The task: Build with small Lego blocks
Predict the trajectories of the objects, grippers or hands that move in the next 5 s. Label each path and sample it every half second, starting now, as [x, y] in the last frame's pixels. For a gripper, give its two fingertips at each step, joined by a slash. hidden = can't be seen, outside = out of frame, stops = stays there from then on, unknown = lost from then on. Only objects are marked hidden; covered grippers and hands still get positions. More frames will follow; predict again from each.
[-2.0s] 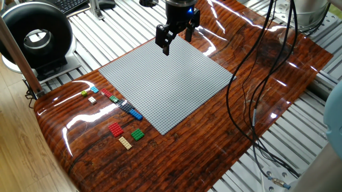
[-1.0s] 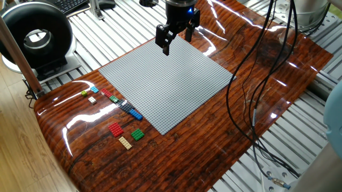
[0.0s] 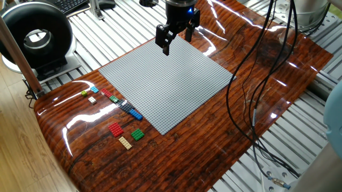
gripper: [175, 51]/[175, 50] [176, 49]/[176, 49] [176, 50]/[177, 49] [170, 52]/[174, 51] [160, 59]/[163, 57] [160, 62]/[164, 60] [161, 67]/[165, 64] [160, 68]/[164, 65] [156, 67]/[160, 64] [148, 68]/[152, 66] [149, 68]/[154, 65]

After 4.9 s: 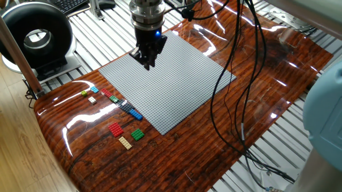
gripper: [146, 69]/[152, 65] [133, 75]/[141, 70] [131, 78]/[138, 73] [126, 81]/[134, 76] [119, 83]/[128, 78] [118, 83]/[127, 77] [118, 85]/[127, 79] [121, 92]/[131, 86] [126, 96]/[137, 89] [125, 101]/[136, 93] [122, 99]/[134, 91]

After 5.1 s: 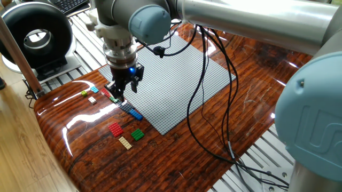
gripper: [122, 99]/[134, 91] [121, 100]/[133, 92] [118, 103]/[129, 94] [117, 104]/[128, 95] [118, 105]/[129, 96] [117, 108]/[129, 98] [117, 110]/[129, 99] [117, 111]/[128, 101] [118, 111]/[129, 100] [119, 109]/[130, 98] [119, 108]/[130, 97]

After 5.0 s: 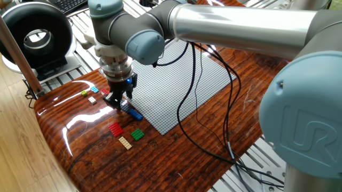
gripper: [120, 108]/[130, 97] [120, 107]/[129, 98] [121, 108]/[131, 98] [120, 110]/[130, 100] [121, 109]/[129, 101] [124, 103]/[124, 103] [121, 100]/[121, 100] [115, 102]/[126, 94] [112, 103]/[127, 91] [113, 102]/[127, 91] [112, 103]/[129, 89]

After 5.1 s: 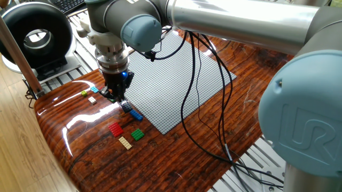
gripper: [111, 104]/[129, 89] [115, 103]/[129, 92] [115, 102]/[130, 91] [115, 100]/[131, 91] [116, 98]/[132, 89] [115, 97]/[132, 89] [116, 99]/[133, 91] [115, 100]/[132, 92] [111, 99]/[129, 92] stops

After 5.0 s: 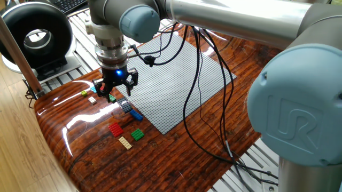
gripper: [111, 99]/[128, 94] [111, 100]/[129, 95] [112, 99]/[128, 93] [113, 98]/[128, 91] [111, 98]/[127, 91] [114, 100]/[129, 93] [117, 103]/[132, 96] [117, 105]/[132, 97] stops

